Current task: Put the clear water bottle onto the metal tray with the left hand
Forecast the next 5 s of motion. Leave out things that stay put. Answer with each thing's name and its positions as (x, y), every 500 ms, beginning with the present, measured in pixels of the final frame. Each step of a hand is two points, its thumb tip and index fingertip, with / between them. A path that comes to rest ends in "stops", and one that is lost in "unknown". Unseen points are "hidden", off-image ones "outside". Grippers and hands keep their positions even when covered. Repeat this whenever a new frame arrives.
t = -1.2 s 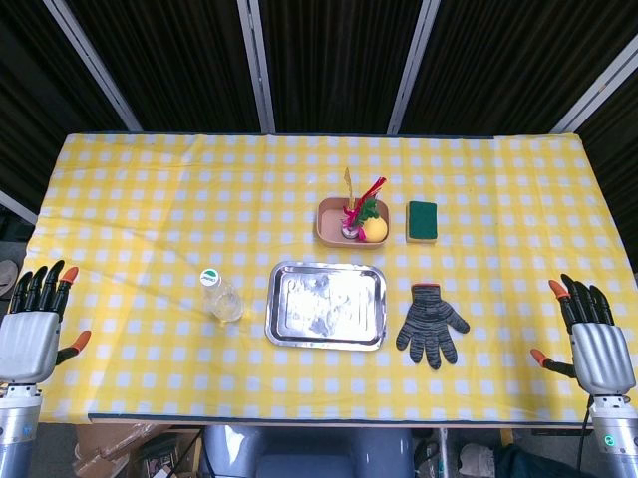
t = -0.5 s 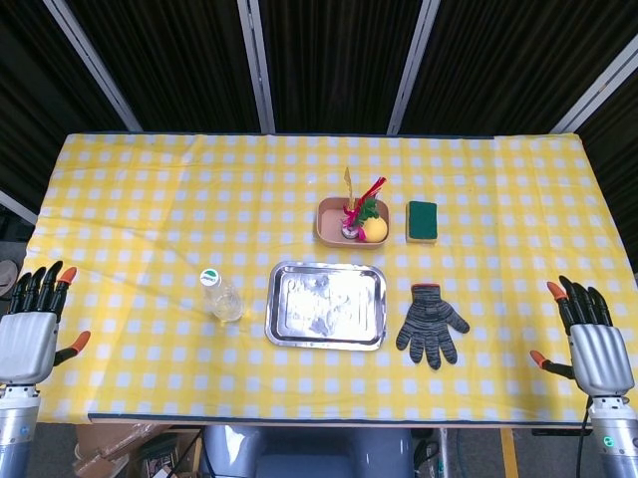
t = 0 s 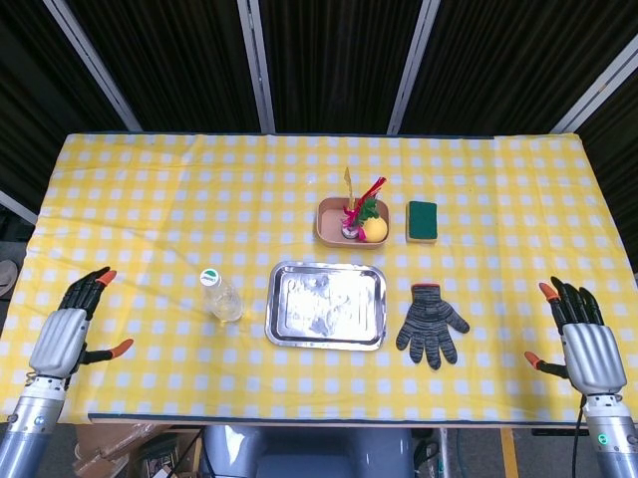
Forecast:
clear water bottle: (222, 298) (222, 298) (223, 298) (224, 297) (242, 287) (267, 275) (266, 282) (258, 293) (266, 260) (243, 283) (253, 296)
left robot hand: (132, 341)/(115, 272) (198, 336)/(186, 267) (227, 321)/(219, 264) (235, 312)/(234, 275) (254, 305)/(257, 273) (281, 300)/(287, 258) (279, 305)/(283, 265) (269, 312)/(270, 278) (281, 287)/(288, 244) (255, 305)/(260, 268) (265, 316)/(265, 282)

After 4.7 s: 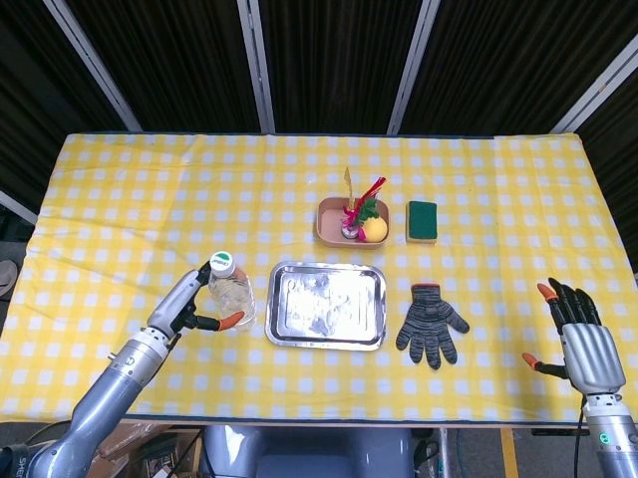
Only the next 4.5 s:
clear water bottle: (232, 293) (266, 298) (228, 284) (199, 284) (240, 286) (292, 284) (306, 290) (315, 300) stops
left robot hand: (243, 313)/(246, 279) (279, 318)/(278, 285) (243, 303)/(242, 272) (215, 302)/(214, 270) (253, 304)/(254, 274) (303, 300)/(306, 275) (317, 307)/(319, 281) (326, 327)/(322, 276) (310, 334)/(308, 265) (168, 322)/(153, 253)

